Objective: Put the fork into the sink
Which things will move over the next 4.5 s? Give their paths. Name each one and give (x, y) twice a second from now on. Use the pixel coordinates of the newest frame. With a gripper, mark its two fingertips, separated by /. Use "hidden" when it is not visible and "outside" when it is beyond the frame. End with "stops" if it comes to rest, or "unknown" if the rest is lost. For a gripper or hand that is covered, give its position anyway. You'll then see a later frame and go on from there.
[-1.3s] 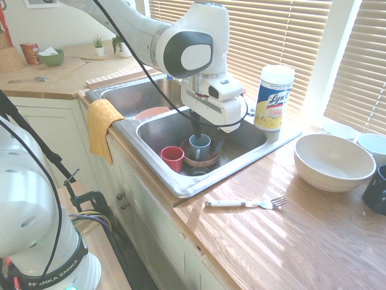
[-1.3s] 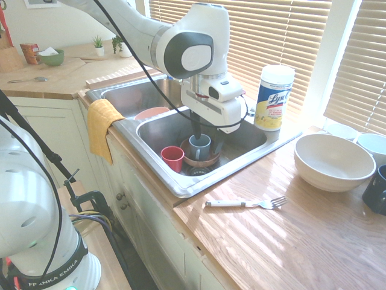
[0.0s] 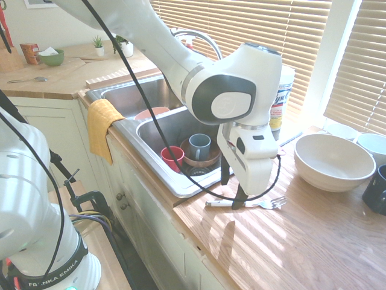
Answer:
white-handled fork: (245, 204) (245, 204) (245, 203) (245, 200) (245, 194) (229, 155) (208, 133) (200, 136) (203, 155) (203, 165)
gripper: (237, 204)/(225, 182) (236, 211)/(225, 188) (235, 210)/(227, 191) (236, 203)/(231, 193) (239, 198)/(237, 195) (227, 162)/(227, 161) (201, 131)/(200, 130) (195, 135)/(194, 135) (199, 158)/(198, 158) (195, 168)/(195, 167)

